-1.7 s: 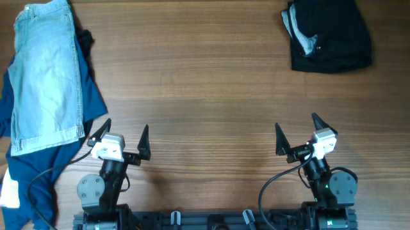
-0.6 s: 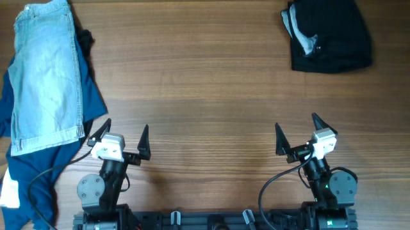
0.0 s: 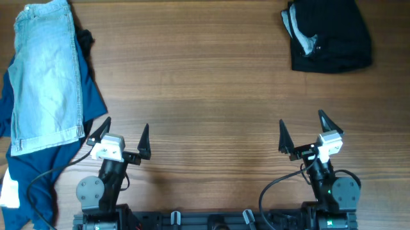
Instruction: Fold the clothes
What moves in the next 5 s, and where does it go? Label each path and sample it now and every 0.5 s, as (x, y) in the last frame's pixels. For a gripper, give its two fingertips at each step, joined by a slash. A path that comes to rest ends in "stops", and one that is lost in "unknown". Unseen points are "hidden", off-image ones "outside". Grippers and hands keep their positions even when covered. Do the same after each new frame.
light blue denim shorts: (46, 78) (46, 78) (46, 78) (46, 78) (46, 78) (47, 77) (73, 79) (115, 84) (151, 86) (187, 102) (201, 109)
dark blue polo shirt: (44, 133) (44, 133) (44, 133) (44, 133) (44, 133) (44, 133) (48, 131) (58, 127) (74, 121) stops
loose black garment: (76, 70) (76, 70) (76, 70) (76, 70) (76, 70) (76, 70) hidden hidden hidden (151, 72) (151, 72)
white cloth: (10, 190) (10, 190) (10, 190) (10, 190) (10, 190) (10, 190) (8, 187) (7, 182) (8, 177) stops
robot's left gripper: (111, 117)/(145, 124) (102, 105)/(140, 113) (94, 80)/(130, 77) (64, 113)/(91, 97) (73, 138)/(89, 129) (83, 126)/(83, 126) (143, 75)/(143, 75) (234, 62)/(235, 62) (248, 22)/(248, 22) (308, 31)/(314, 36) (222, 42)/(254, 52)
robot's right gripper: (283, 123)/(319, 113) (284, 93)/(324, 77) (264, 54)/(294, 42) (257, 58)/(282, 53) (257, 57)/(282, 52) (259, 56)/(280, 52) (288, 49)/(304, 52) (318, 52)/(334, 59) (321, 52)/(337, 59) (360, 55)/(374, 67) (366, 56)/(381, 71)

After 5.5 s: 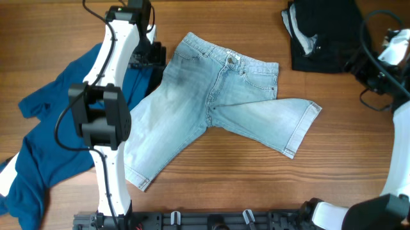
light blue denim shorts: (201, 109) (200, 107) (199, 107) (199, 107) (199, 107) (199, 107) (194, 104) (176, 96) (162, 91) (163, 93) (167, 98)
dark blue polo shirt: (76, 120) (70, 120) (50, 118) (44, 115) stops
loose black garment: (151, 72) (143, 65) (110, 61) (88, 59) stops
white cloth: (8, 177) (12, 176) (21, 190) (25, 193) stops
robot's left gripper: (141, 66)/(163, 66) (127, 59)/(150, 57) (54, 48)/(81, 40) (39, 30)/(71, 24) (151, 13)/(177, 23) (181, 34)/(201, 47) (190, 41)/(191, 41) (117, 37)/(118, 37) (119, 46)/(120, 46) stops
robot's right gripper: (339, 53)/(355, 65) (320, 53)/(337, 63) (301, 55)/(320, 63) (298, 53)/(322, 61) (290, 59)/(313, 65) (291, 60)/(313, 66) (292, 61)/(313, 67) (287, 65)/(306, 71) (249, 72)/(266, 74) (259, 75)/(260, 75) (252, 133)/(253, 133)

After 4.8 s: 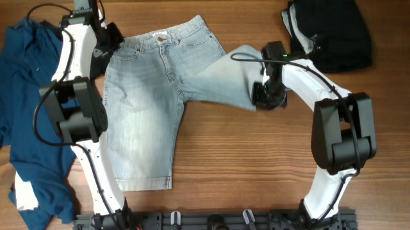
light blue denim shorts: (165, 96) (170, 101) (173, 102) (173, 102) (175, 101) (187, 94) (199, 86) (207, 85) (208, 83) (209, 83) (212, 83)
robot's left gripper: (119, 46)/(120, 46) (119, 43)/(120, 43) (119, 42)/(119, 42) (119, 41)/(119, 41) (116, 43)/(121, 40) (99, 43)/(127, 31) (125, 36)/(154, 28) (120, 26)/(150, 24) (73, 34)/(102, 26) (78, 35)/(106, 26) (106, 66)/(132, 59)
robot's right gripper: (260, 107)/(260, 107) (230, 149)/(230, 149) (223, 138)/(239, 134) (227, 94)/(248, 91) (222, 98)/(243, 95) (239, 77)/(255, 75) (254, 45)/(268, 45) (233, 60)/(260, 57) (201, 131)/(227, 120) (217, 139)/(246, 134) (250, 121)/(278, 128)

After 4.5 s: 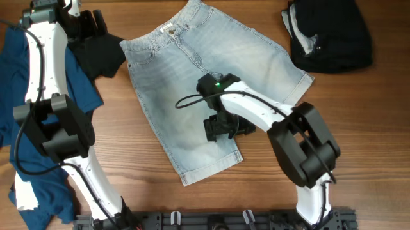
light blue denim shorts: (209, 83) (212, 83) (214, 83) (208, 95) (196, 108) (194, 109) (191, 110) (191, 110) (195, 98) (202, 79) (203, 77)
robot's left gripper: (78, 35)/(106, 26) (106, 66)/(132, 59) (126, 61)/(150, 56) (132, 91)/(132, 91) (121, 113)/(121, 112) (114, 96)/(125, 91) (91, 73)/(122, 62) (91, 73)/(122, 62) (92, 75)/(123, 63) (98, 76)/(128, 65) (103, 97)/(127, 82)
robot's right gripper: (217, 139)/(246, 134) (250, 121)/(278, 128) (257, 97)/(288, 99) (257, 99)/(288, 101) (255, 96)/(283, 102) (238, 117)/(267, 119) (205, 94)/(231, 84) (205, 113)/(225, 96) (202, 91)/(221, 72) (220, 68)/(243, 53) (247, 87)/(281, 85)

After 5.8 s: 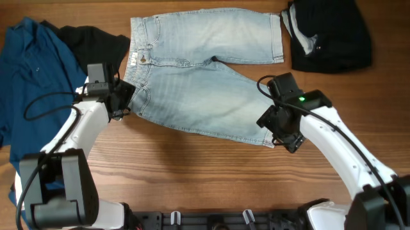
light blue denim shorts: (205, 75) (205, 74) (205, 74) (204, 75) (206, 77) (207, 82) (206, 89) (202, 86) (196, 89) (193, 101) (190, 101)
robot's left gripper: (120, 106)/(128, 89) (126, 99)/(127, 96) (126, 97)/(127, 97) (128, 101)/(128, 101) (120, 103)/(121, 103) (110, 115)/(111, 115) (118, 111)/(118, 110) (118, 103)/(119, 102) (117, 116)/(117, 116) (128, 161)/(128, 161) (118, 152)/(118, 152)
robot's right gripper: (265, 126)/(285, 144) (258, 126)/(277, 143) (257, 138)/(272, 152) (267, 137)/(268, 137) (303, 93)/(304, 94) (312, 101)/(313, 102) (291, 72)/(292, 72) (266, 48)/(267, 48) (270, 56)/(271, 56) (280, 65)/(281, 65) (265, 55)/(266, 55)

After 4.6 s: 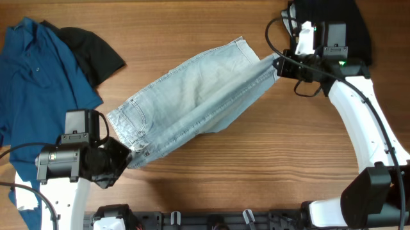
light blue denim shorts: (192, 103) (189, 100) (191, 97) (191, 97) (191, 97) (191, 97) (191, 97) (191, 97) (191, 97) (191, 97) (199, 94)
robot's left gripper: (126, 162)/(127, 161) (114, 145)/(115, 145) (110, 129)/(110, 128) (92, 126)/(106, 98) (97, 119)/(116, 97) (113, 129)/(128, 114) (113, 125)/(129, 109) (112, 126)/(130, 108) (111, 126)/(130, 108) (111, 127)/(131, 107) (114, 127)/(133, 107)
robot's right gripper: (278, 61)/(279, 62) (263, 56)/(264, 56) (258, 53)/(263, 54) (239, 49)/(265, 51) (251, 51)/(251, 51) (242, 69)/(242, 69) (236, 48)/(237, 48) (234, 57)/(250, 56) (249, 67)/(272, 68) (257, 76)/(271, 78) (266, 73)/(267, 73)

